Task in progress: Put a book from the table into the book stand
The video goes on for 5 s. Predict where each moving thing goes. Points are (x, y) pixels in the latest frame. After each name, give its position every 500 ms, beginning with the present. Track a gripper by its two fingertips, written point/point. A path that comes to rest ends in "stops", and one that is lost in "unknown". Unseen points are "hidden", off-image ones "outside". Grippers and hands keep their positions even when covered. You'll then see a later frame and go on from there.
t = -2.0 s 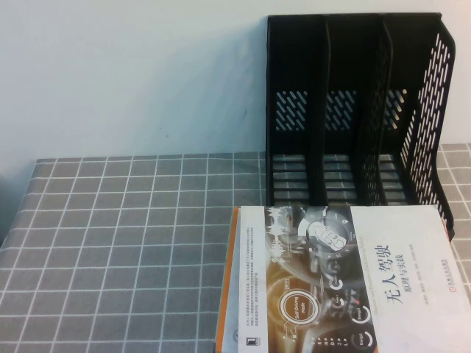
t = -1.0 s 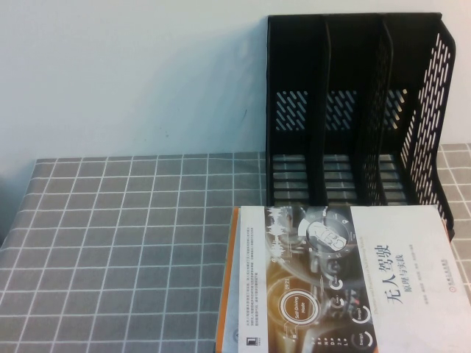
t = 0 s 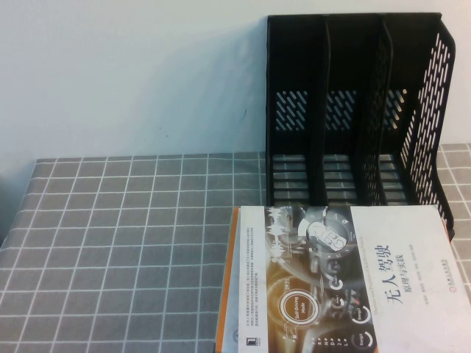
white and brown self-driving book: (349, 281) (349, 281) (349, 281) (349, 281) (349, 281) (349, 281) (349, 281) (349, 281) (347, 281) (338, 281) (328, 281)
white and orange ROS2 book: (343, 285) (343, 285) (343, 285) (343, 285) (343, 285) (343, 285) (343, 285) (343, 285) (341, 285) (332, 286) (328, 286)
left gripper: outside outside outside outside outside outside outside outside (117, 233)/(116, 242) (160, 215)/(159, 224) (182, 212)/(177, 225)

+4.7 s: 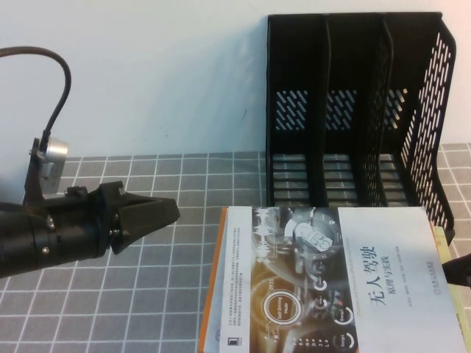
white and brown self-driving book: (334, 282) (324, 280) (314, 279) (308, 279) (307, 281) (302, 280) (298, 279) (298, 279) (285, 279) (274, 277) (270, 273)
left gripper: (177, 207)/(177, 216) (186, 216)/(178, 231) (195, 224)/(179, 246) (197, 232)/(174, 259) (198, 235)/(175, 267) (203, 237)/(187, 268) (195, 246)/(177, 274) (191, 248)/(173, 276) (196, 246)/(180, 272) (198, 245)/(184, 266) (195, 244)/(185, 258)
right gripper: (443, 267)/(446, 279) (434, 264)/(437, 277) (424, 261)/(428, 276) (423, 268)/(427, 283) (424, 280)/(428, 294) (415, 278)/(419, 293) (408, 279)/(412, 293) (416, 279)/(419, 294) (402, 279)/(405, 293) (389, 280)/(392, 294) (392, 282)/(396, 296)

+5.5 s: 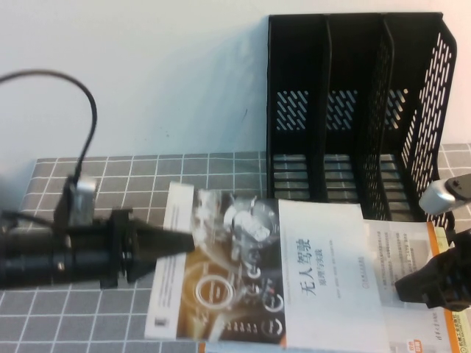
white and brown self-driving book: (266, 269) (256, 171) (252, 75) (279, 100) (307, 124) (314, 129) stops
left gripper: (193, 242)/(185, 249) (205, 126)/(198, 133) (222, 18)/(216, 24) (239, 29)/(237, 18) (256, 40)/(258, 12) outside (32, 109)/(25, 185) (31, 168)/(19, 254) (30, 241)/(13, 341) outside outside

